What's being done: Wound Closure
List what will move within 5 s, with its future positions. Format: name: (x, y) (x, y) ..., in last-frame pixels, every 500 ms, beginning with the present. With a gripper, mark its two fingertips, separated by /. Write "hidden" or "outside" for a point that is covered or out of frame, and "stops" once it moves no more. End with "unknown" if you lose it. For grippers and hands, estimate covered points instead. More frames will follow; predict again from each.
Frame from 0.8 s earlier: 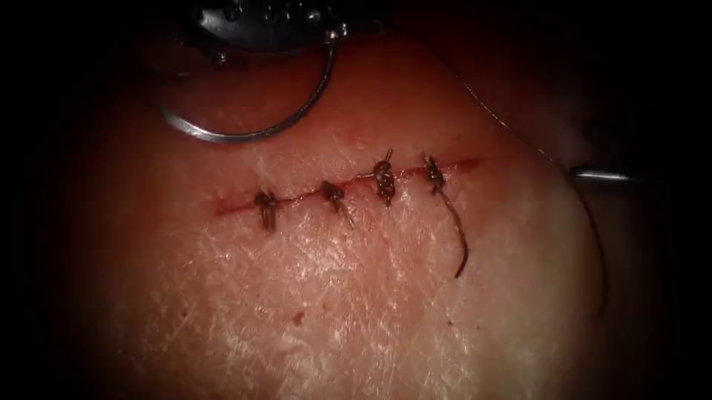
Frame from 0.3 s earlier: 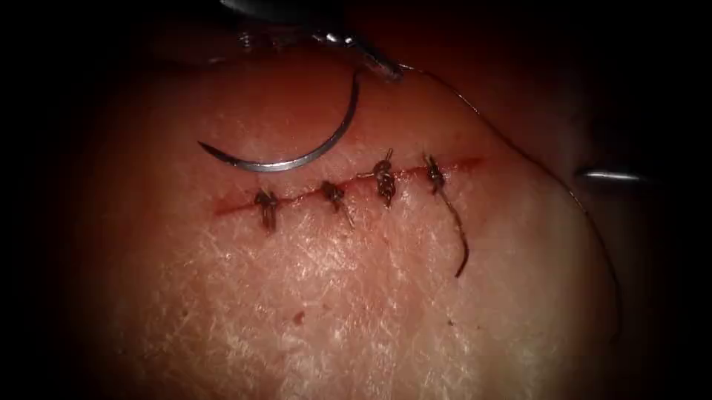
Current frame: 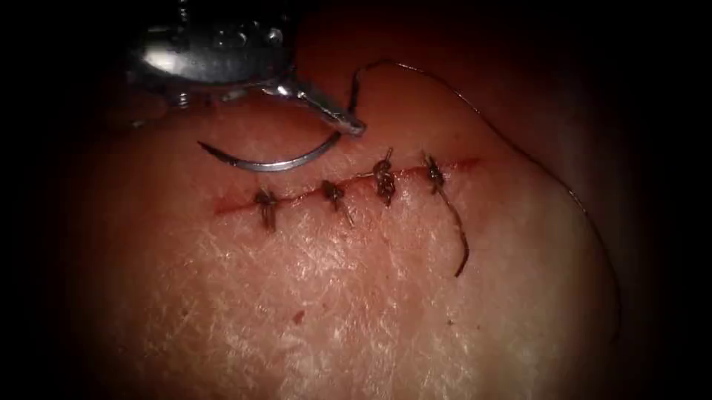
short dark suture tail: (458, 231) (458, 231) (458, 231) (458, 231) (447, 208) (427, 170) (412, 140) (414, 142) (414, 141) (415, 138) (207, 88)
left gripper: (364, 126)/(358, 133) (449, 203)/(445, 313) (465, 234)/(459, 293) (473, 242)/(470, 270) (459, 215)/(457, 232) (431, 165)/(429, 183) (409, 127)/(407, 145) (412, 135)/(412, 153) (413, 137)/(413, 155) (413, 140)/(413, 158) (200, 79)/(201, 98)
right gripper: outside (574, 194)/(564, 273) (567, 194)/(556, 271) (561, 196)/(548, 272) (524, 181)/(509, 256) (467, 154)/(450, 230) (412, 127)/(393, 202) (369, 105)/(350, 177) (347, 111)/(330, 173) (352, 126)/(347, 150) (498, 133)/(483, 210)

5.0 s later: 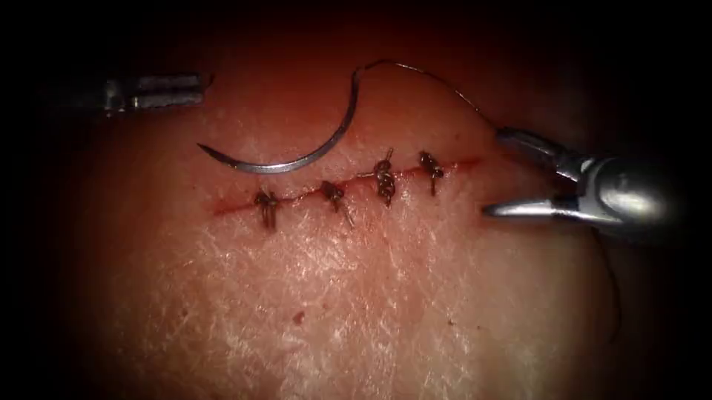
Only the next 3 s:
short dark suture tail: (207, 88) (145, 98) hidden hidden hidden hidden hidden
left gripper: (200, 79)/(201, 98) (139, 106)/(141, 121) (112, 114)/(116, 197) outside (272, 162)/(281, 319) (272, 155)/(276, 280) (271, 148)/(270, 241)
right gripper: (498, 133)/(483, 210) (548, 170)/(533, 251) (545, 169)/(529, 249) (539, 167)/(522, 249) (520, 158)/(503, 246) (510, 162)/(495, 252) (501, 167)/(487, 259)

